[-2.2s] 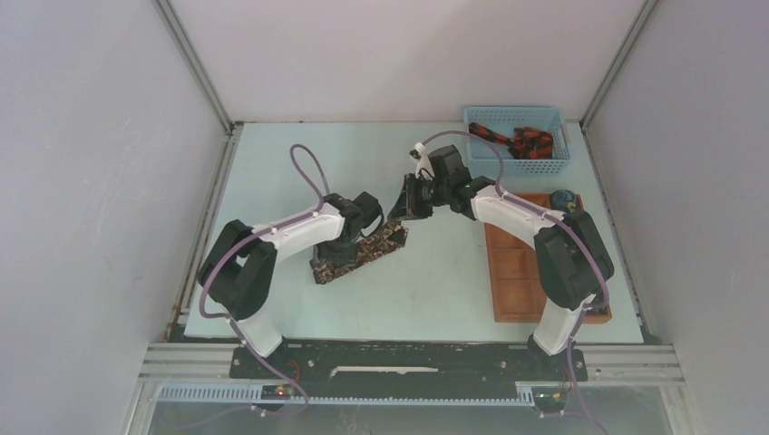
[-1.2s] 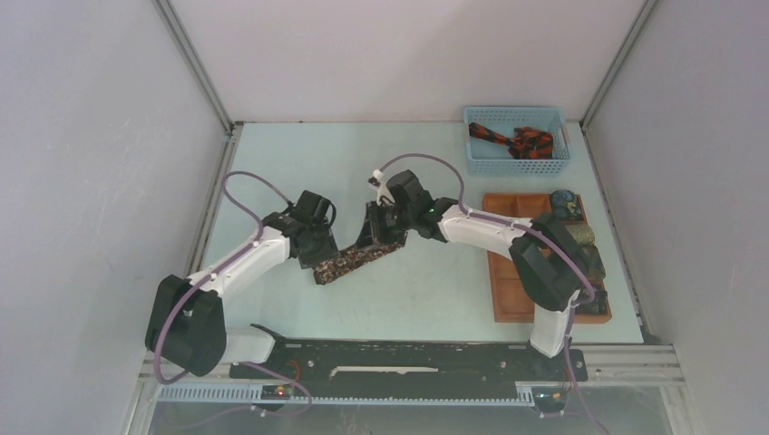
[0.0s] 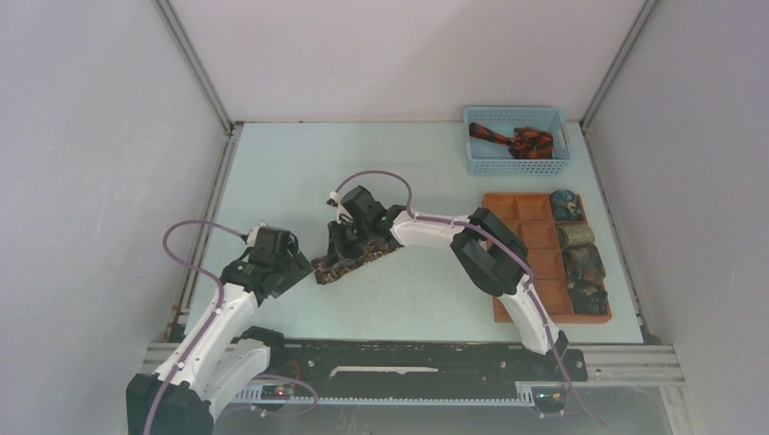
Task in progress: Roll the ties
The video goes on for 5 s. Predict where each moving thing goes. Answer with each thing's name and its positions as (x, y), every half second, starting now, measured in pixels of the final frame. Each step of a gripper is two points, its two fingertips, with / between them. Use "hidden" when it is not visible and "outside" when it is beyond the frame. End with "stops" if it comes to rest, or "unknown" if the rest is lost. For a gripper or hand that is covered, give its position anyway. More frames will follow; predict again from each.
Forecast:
brown floral patterned tie: (359, 251) (362, 251) (363, 251) (365, 251) (364, 251) (355, 251) (347, 251) (341, 253) (323, 257) stops
robot's left gripper: (289, 283)/(309, 268) (301, 279)/(322, 264) (316, 276)/(335, 263) (327, 273)/(342, 263) (332, 269)/(339, 264) (320, 268)/(327, 263) (306, 268)/(315, 265) (297, 270)/(306, 267) (288, 270)/(297, 271) (286, 269)/(295, 272) (280, 268)/(299, 275)
robot's right gripper: (326, 268)/(327, 268) (335, 262)/(336, 262) (339, 262)/(339, 262) (341, 260)/(342, 260) (347, 252)/(348, 252) (350, 248)/(350, 248) (354, 257)/(354, 257) (364, 254)/(364, 254) (380, 238)/(380, 238) (386, 236)/(386, 236) (387, 230)/(388, 230)

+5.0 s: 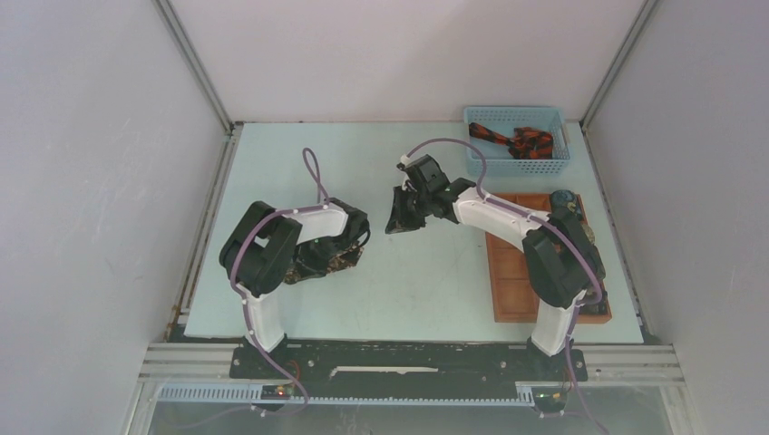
brown floral patterned tie: (322, 260) (322, 260) (322, 260) (322, 260) (324, 260) (326, 260) (329, 260) (332, 260) (335, 260) stops
robot's left gripper: (281, 268)/(299, 275) (287, 264)/(308, 272) (304, 266)/(326, 270) (307, 249)/(330, 248) (279, 278)/(301, 266) (281, 279)/(304, 263) (294, 276)/(311, 265) (301, 269)/(316, 264) (307, 263)/(321, 265) (315, 266)/(330, 271) (325, 264)/(343, 271)
robot's right gripper: (387, 231)/(388, 231) (387, 227)/(387, 227) (387, 227)/(388, 227) (380, 229)/(380, 229) (340, 236)/(340, 236) (342, 242)/(342, 242) (344, 241)/(344, 241) (358, 241)/(358, 241) (383, 227)/(383, 227) (391, 226)/(391, 226) (393, 224)/(393, 224)

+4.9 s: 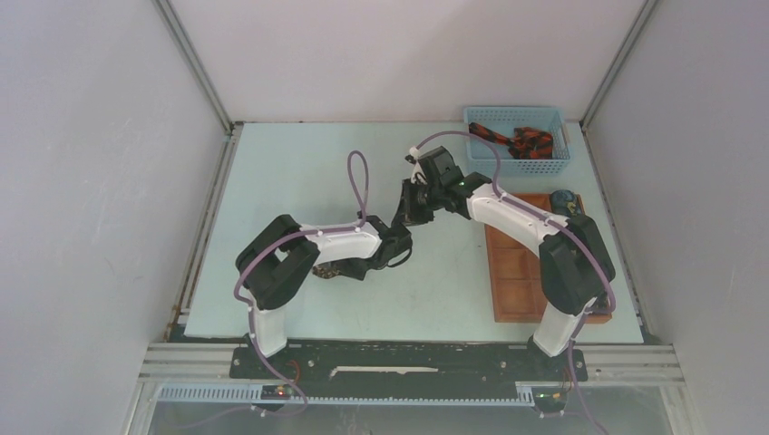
brown floral patterned tie: (340, 261) (342, 259) (344, 258) (344, 258) (344, 258) (345, 258) (349, 257) (355, 254) (355, 252) (352, 252) (349, 252)
robot's left gripper: (323, 264)/(341, 271) (338, 261)/(359, 267) (352, 259)/(374, 263) (339, 245)/(362, 245) (305, 267)/(334, 259) (318, 264)/(345, 256) (332, 264)/(355, 259) (349, 255)/(363, 254) (345, 255)/(369, 257) (344, 251)/(370, 252) (332, 237)/(349, 235)
robot's right gripper: (393, 225)/(393, 225) (394, 224)/(394, 224) (394, 223)/(394, 223) (393, 224)/(393, 224) (383, 230)/(383, 230) (382, 230)/(382, 230) (382, 232)/(382, 232) (387, 232)/(387, 232) (397, 228)/(397, 228) (393, 230)/(400, 231) (378, 231)/(393, 233)

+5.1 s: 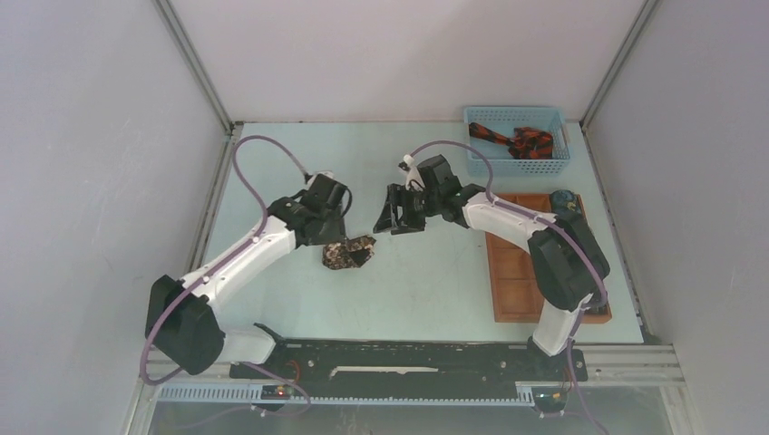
brown floral patterned tie: (348, 252) (348, 251) (349, 251) (351, 251) (350, 250) (349, 251) (350, 251) (357, 244) (389, 222) (439, 196) (498, 198)
robot's left gripper: (323, 238)/(340, 236) (296, 256)/(311, 253) (307, 257)/(320, 254) (319, 253)/(331, 250) (323, 253)/(335, 250) (324, 254)/(335, 251) (322, 253)/(336, 249) (313, 247)/(334, 241) (295, 247)/(324, 240) (277, 252)/(312, 244) (268, 254)/(303, 245)
robot's right gripper: (375, 230)/(391, 232) (368, 236)/(384, 239) (362, 248)/(379, 251) (357, 246)/(372, 250) (352, 249)/(364, 253) (354, 250)/(357, 252) (356, 250)/(356, 250) (364, 246)/(364, 246) (380, 229)/(380, 229) (439, 198)/(439, 198) (512, 195)/(512, 195)

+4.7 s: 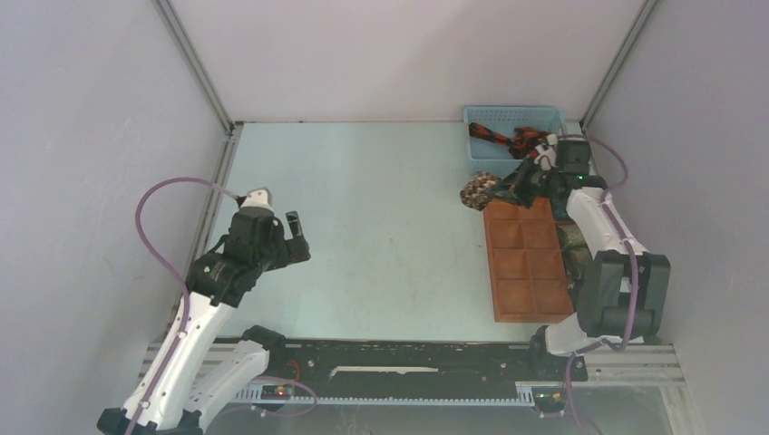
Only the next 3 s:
brown floral patterned tie: (479, 191) (515, 204) (508, 203) (505, 206) stops
robot's right gripper: (487, 193)/(487, 193) (522, 205)/(522, 205) (513, 207)/(513, 207) (504, 210)/(504, 210) (499, 213)/(509, 218) (484, 180)/(517, 189) (483, 188)/(519, 191)

